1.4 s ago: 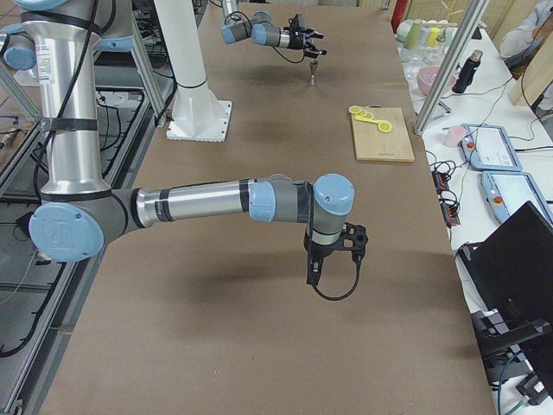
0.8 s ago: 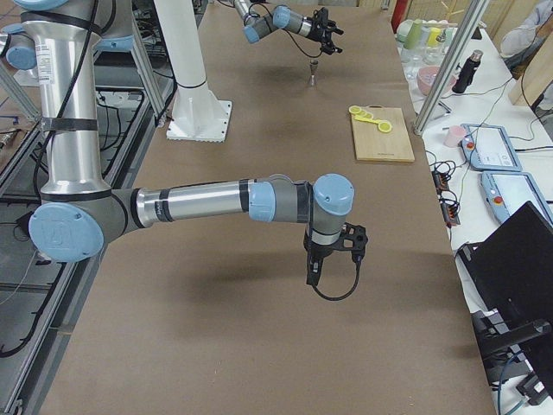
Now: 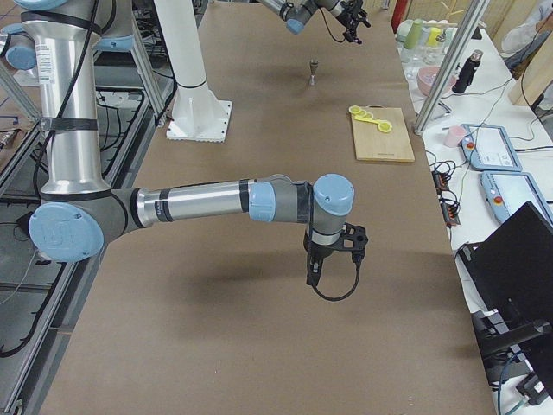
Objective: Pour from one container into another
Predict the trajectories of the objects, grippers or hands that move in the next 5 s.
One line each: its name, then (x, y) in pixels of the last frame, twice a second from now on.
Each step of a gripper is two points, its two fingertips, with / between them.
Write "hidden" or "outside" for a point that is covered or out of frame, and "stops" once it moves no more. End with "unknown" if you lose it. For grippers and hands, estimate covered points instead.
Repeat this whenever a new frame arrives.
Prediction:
robot's left gripper: (369, 28)/(361, 44) (366, 16)/(357, 28) (349, 10)/(341, 19) (318, 9)/(312, 16) (310, 11)/(307, 16) (310, 5)/(308, 10) outside/(306, 4) outside/(300, 1) stops

